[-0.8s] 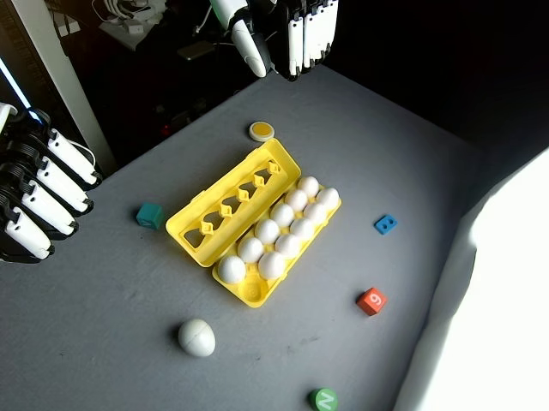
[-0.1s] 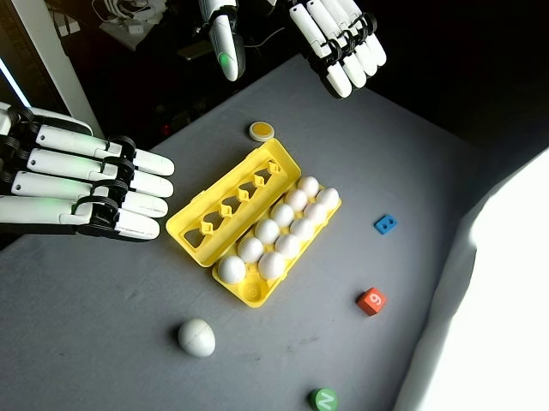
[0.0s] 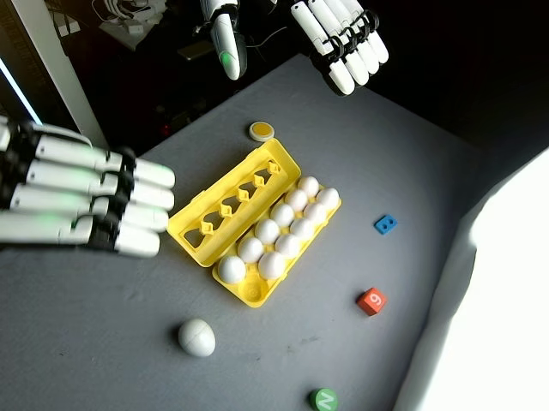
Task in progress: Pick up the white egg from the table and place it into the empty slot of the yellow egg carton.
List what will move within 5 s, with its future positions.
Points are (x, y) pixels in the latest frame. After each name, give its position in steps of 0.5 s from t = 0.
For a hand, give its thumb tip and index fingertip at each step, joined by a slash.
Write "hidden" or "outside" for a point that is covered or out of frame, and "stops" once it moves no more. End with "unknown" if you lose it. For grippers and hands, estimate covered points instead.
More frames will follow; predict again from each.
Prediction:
left robot hand: (89, 146)/(173, 179) (76, 198)/(171, 246) (122, 262)/(199, 280) (150, 281)/(225, 290) (166, 291)/(249, 304) (174, 291)/(256, 320) (176, 299)/(254, 330) (175, 308)/(252, 338) (174, 314)/(245, 345) (176, 321)/(232, 345) (178, 325)/(222, 345)

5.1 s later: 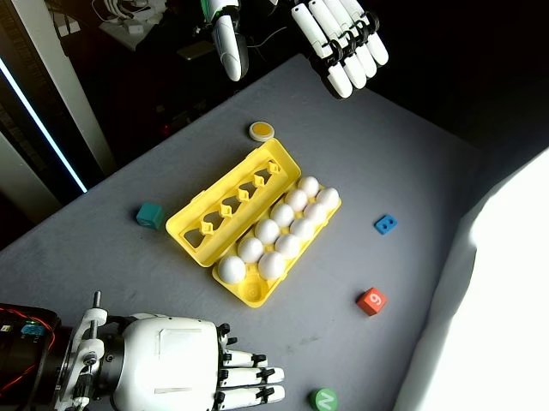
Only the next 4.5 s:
left robot hand: (178, 325)/(220, 345) (200, 318)/(246, 338) (223, 294)/(268, 311) (247, 259)/(288, 272) (242, 264)/(282, 278) (238, 270)/(278, 283) (231, 261)/(287, 286) (190, 235)/(266, 283) (144, 247)/(192, 272) (116, 255)/(148, 265)
right robot hand: (236, 80)/(347, 96) (236, 80)/(347, 97) (236, 80)/(346, 97) (236, 80)/(346, 97) (236, 79)/(347, 95) (237, 79)/(349, 94) (236, 80)/(347, 96) (234, 80)/(347, 96) (235, 81)/(335, 103) (236, 81)/(328, 108)

